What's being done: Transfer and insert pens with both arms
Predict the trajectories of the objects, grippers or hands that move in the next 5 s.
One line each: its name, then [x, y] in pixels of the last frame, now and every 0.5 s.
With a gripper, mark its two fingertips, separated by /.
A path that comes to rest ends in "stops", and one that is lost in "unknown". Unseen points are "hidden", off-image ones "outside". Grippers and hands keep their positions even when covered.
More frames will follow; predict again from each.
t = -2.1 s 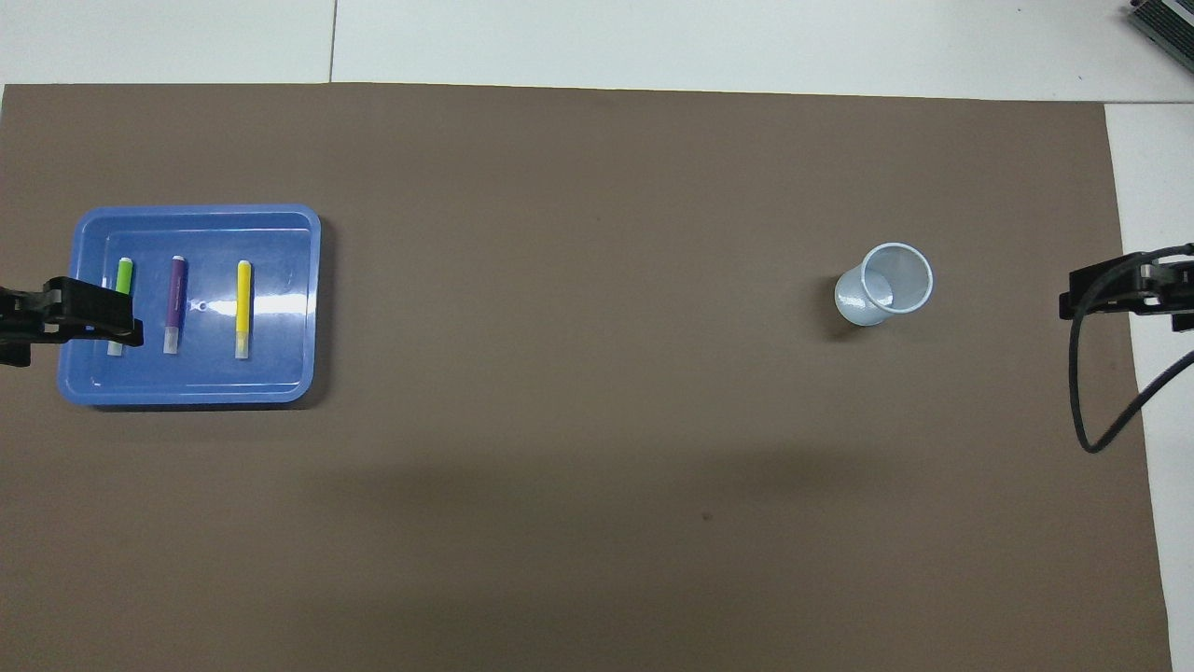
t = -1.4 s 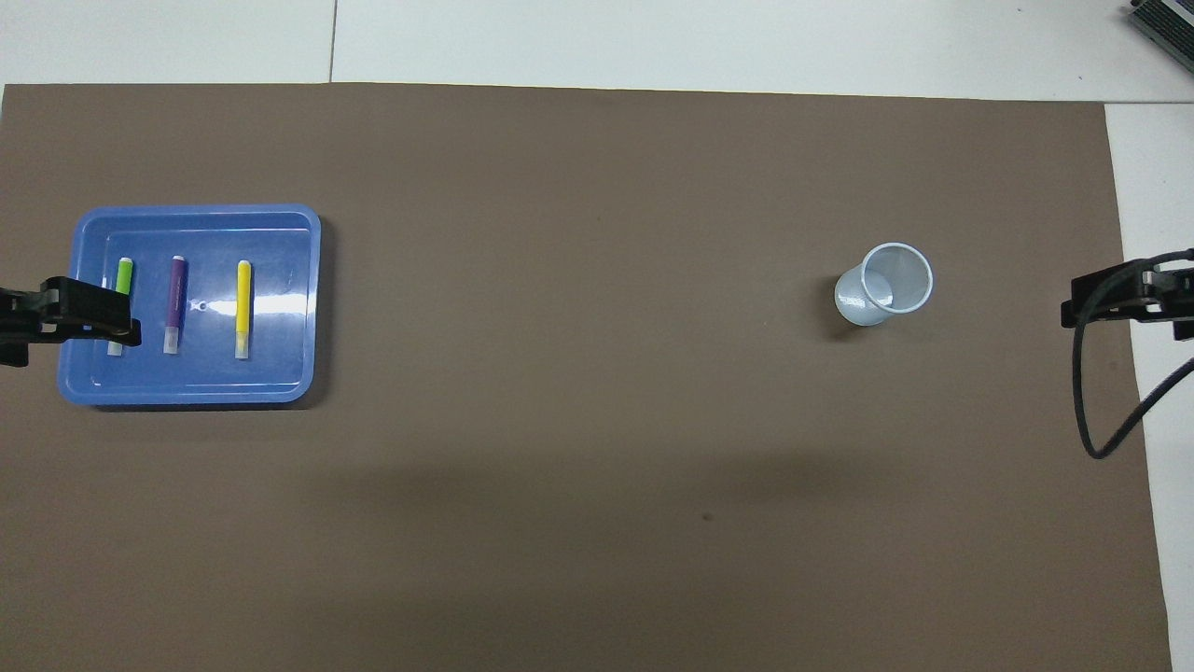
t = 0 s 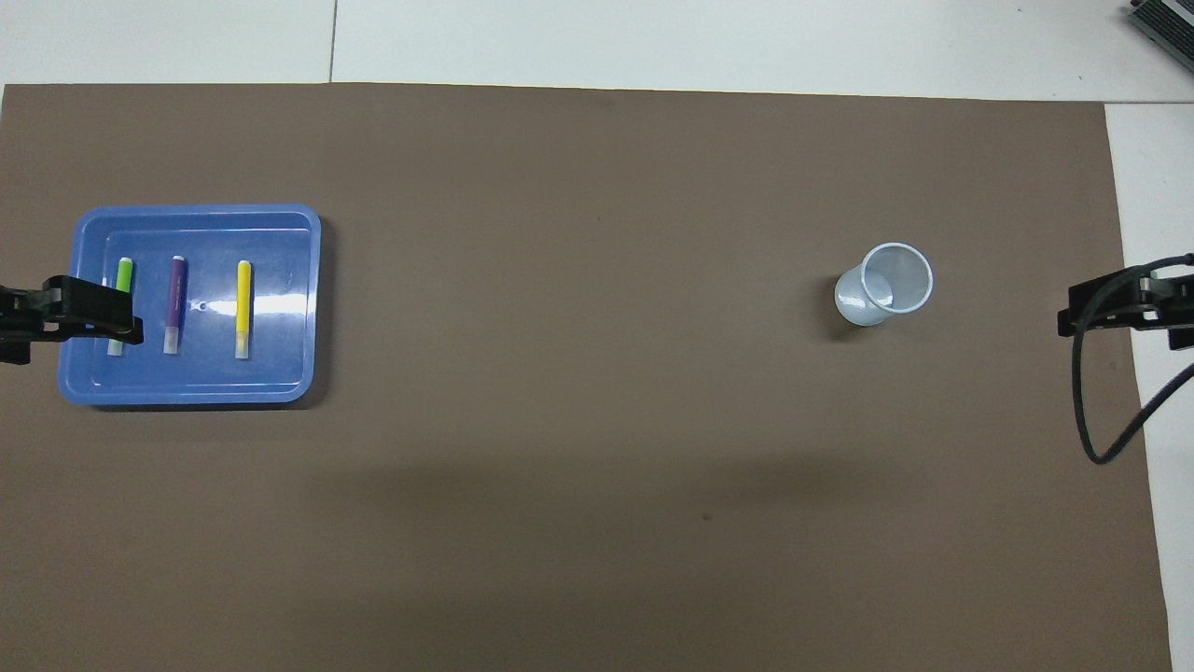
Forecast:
robot's left gripper: [132, 331]/[24, 350] [132, 331]/[24, 350] [133, 330]/[26, 350] [111, 330]/[4, 353] [127, 296]/[24, 315] [152, 272]/[63, 286] [212, 314]/[135, 325] [250, 338]/[180, 347] [268, 341]/[201, 348] [270, 338]/[203, 345] [274, 339]/[223, 343]

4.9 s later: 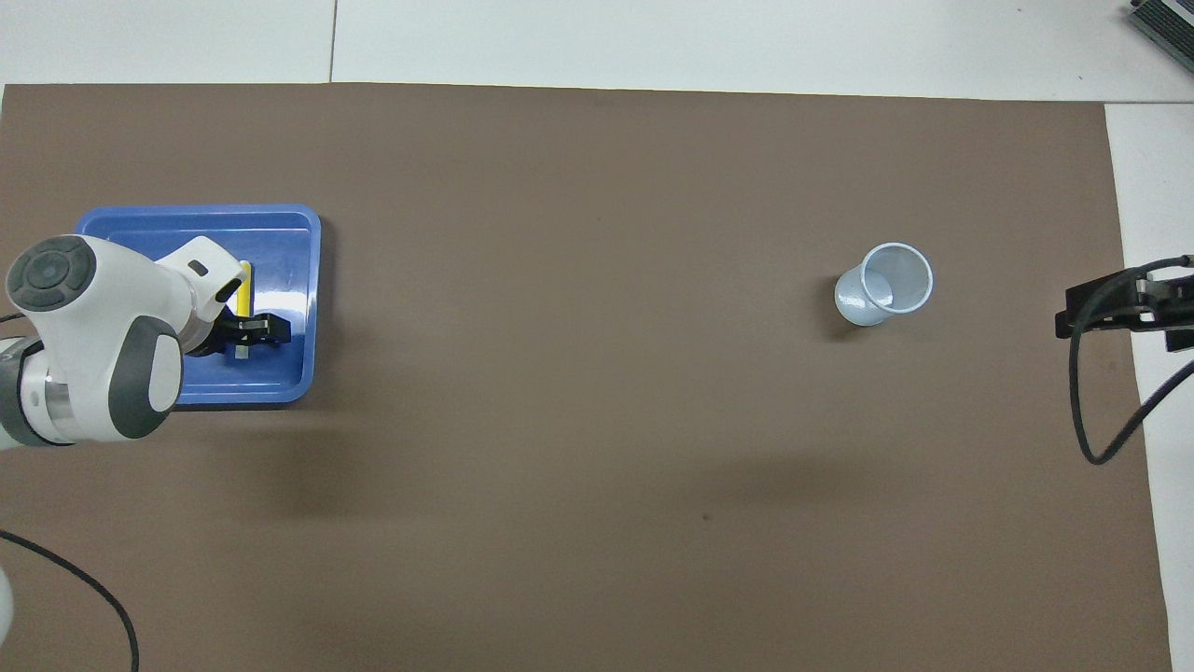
yellow pen: [243, 310] [242, 310] [241, 310] [241, 310] [242, 308] [259, 307] [325, 325] [438, 363] [559, 357] [664, 373] [760, 430]
robot's left gripper: [275, 339]/[223, 343] [253, 339]/[226, 341] [247, 338]/[234, 339] [251, 339]/[238, 340] [247, 339]/[233, 340] [264, 339]/[250, 341] [337, 351]/[324, 358] [442, 389]/[430, 397] [585, 367]/[576, 379] [689, 383]/[682, 396] [801, 452]/[793, 464]
robot's right gripper: [1170, 339]/[1066, 326] [1169, 340]/[1065, 327] [1168, 340]/[1065, 327] [1168, 341]/[1064, 328] [1168, 341]/[1064, 328] [1167, 341]/[1064, 328] [1167, 341]/[1064, 328] [1168, 341]/[1065, 328] [1094, 326]/[1015, 292] [896, 330]/[828, 290] [836, 331]/[771, 294]

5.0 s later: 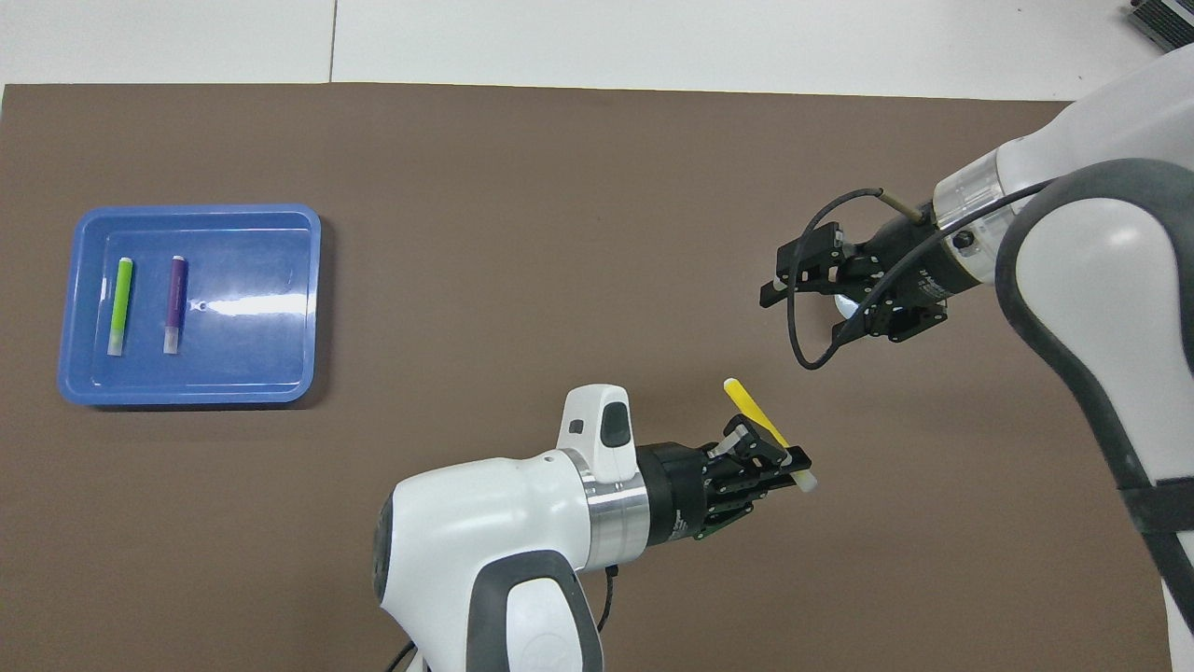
yellow pen: [769, 435] [784, 434] [794, 413] [805, 408] [816, 413] [817, 414] [823, 415] [839, 399] [898, 351] [954, 261] [980, 240]
robot's left gripper: [804, 454]/[795, 467] [822, 452]/[815, 465] [836, 421]/[830, 435] [839, 417]/[832, 431] [854, 432]/[847, 445] [854, 432]/[847, 445] [856, 434]/[848, 448] [864, 424]/[846, 456] [864, 414]/[828, 481] [757, 348]/[742, 415] [544, 253]/[556, 322]
robot's right gripper: [832, 336]/[766, 301] [820, 383]/[750, 364] [789, 419]/[734, 416] [795, 408]/[750, 407] [787, 405]/[754, 403] [803, 397]/[772, 395] [797, 395]/[783, 394] [813, 382]/[800, 381] [879, 319]/[867, 320] [925, 231]/[916, 238] [955, 215]/[949, 227]

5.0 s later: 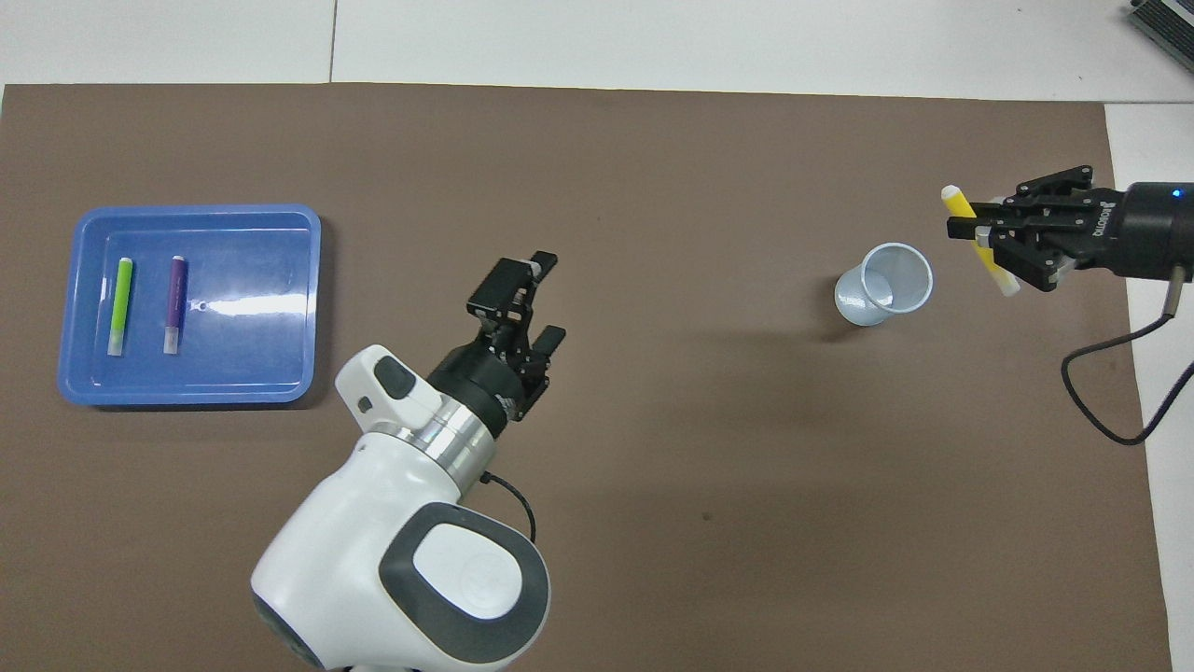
yellow pen: [981, 241] [961, 233] [937, 241] [919, 249] [902, 258] [879, 280] stops
robot's left gripper: [557, 258]/[568, 327] [394, 178]/[415, 250] [329, 189]/[321, 255] [329, 189]/[321, 255] [313, 214]/[291, 274] [315, 222]/[287, 277] [315, 222]/[287, 277] [316, 235]/[279, 283] [314, 242]/[273, 286] [314, 242]/[273, 286] [284, 281]/[225, 315]
robot's right gripper: [953, 215]/[947, 227] [944, 209]/[938, 222] [914, 209]/[908, 223] [899, 236]/[894, 249] [890, 239]/[885, 252] [909, 221]/[886, 275] [944, 199]/[916, 261] [1001, 170]/[960, 231] [1047, 190]/[983, 239] [1016, 238]/[924, 263] [1162, 339]/[1049, 334]

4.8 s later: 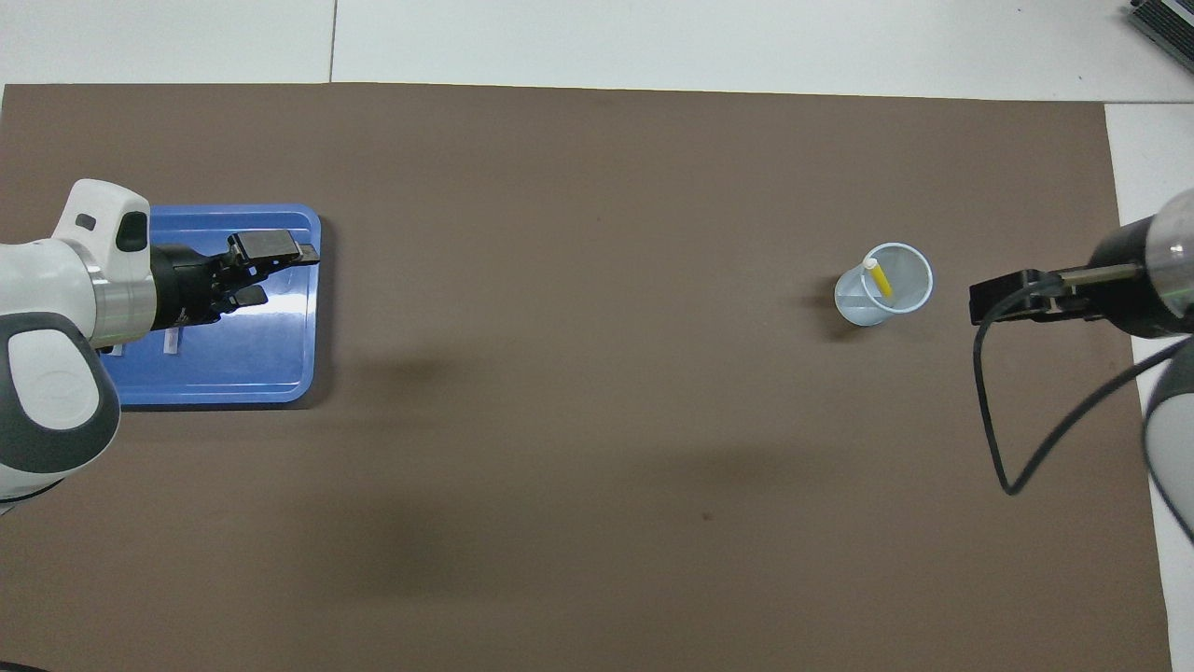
purple pen: [175, 304] [175, 304] [175, 304] [175, 304] [175, 304] [175, 304] [175, 304] [175, 304] [176, 305] [184, 309] [231, 316]
robot's left gripper: [310, 252]/[263, 290] [219, 295]/[150, 330] [171, 306]/[83, 320] [119, 296]/[31, 292] [162, 313]/[87, 306] [190, 340]/[122, 331] [196, 346]/[132, 338] [201, 339]/[142, 332] [176, 335]/[160, 333] [175, 337]/[159, 335] [199, 338]/[183, 338]
robot's right gripper: [1079, 303]/[974, 308] outside/[1103, 349] outside/[1083, 347] stops

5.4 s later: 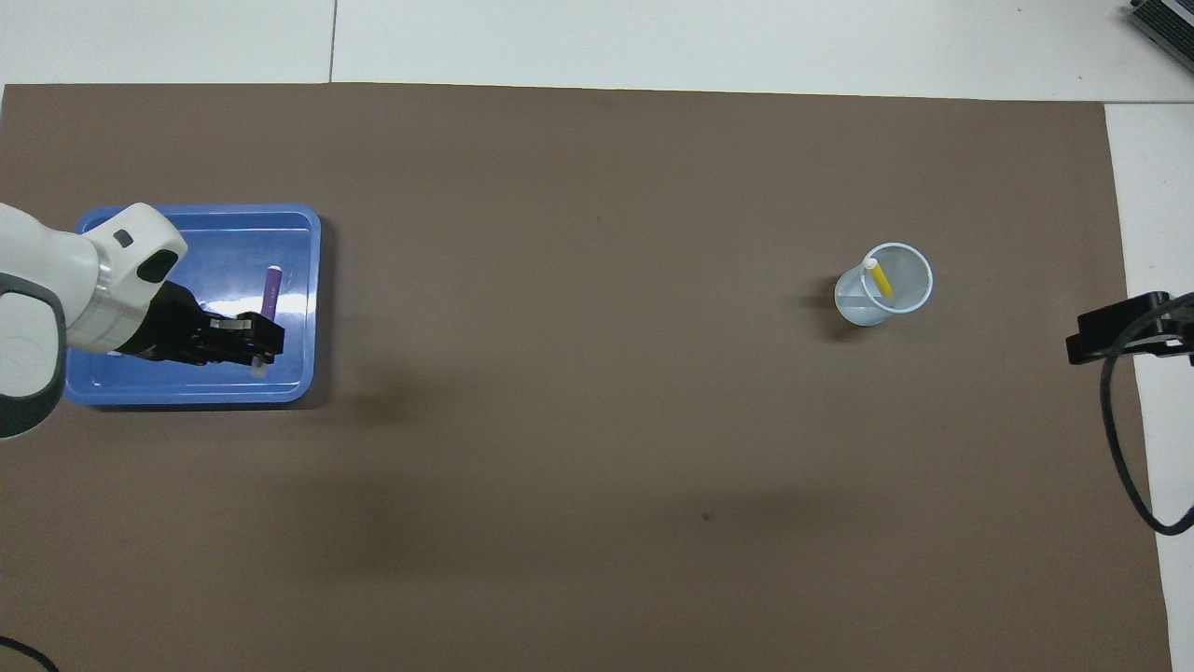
purple pen: [267, 321] [395, 350] [502, 377] [581, 396] [641, 412] [694, 425] [709, 404] [709, 400] stops
robot's left gripper: [269, 353]/[253, 355] [424, 382]/[408, 387] [519, 406]/[502, 414] [611, 427]/[593, 438] [663, 434]/[646, 446] [730, 455]/[712, 466] [745, 431]/[727, 443] [741, 422]/[724, 434] [742, 421]/[725, 433] [742, 419]/[725, 432] [760, 405]/[699, 452]
robot's right gripper: [1192, 353]/[1079, 351] [1192, 353]/[1079, 351] [1192, 353]/[1079, 351] [1175, 339]/[1065, 335] [971, 328]/[883, 319] [776, 309]/[699, 284] [719, 348]/[651, 334] [715, 364]/[661, 357] [703, 367]/[664, 364] [702, 364]/[685, 363] [704, 362]/[688, 361]

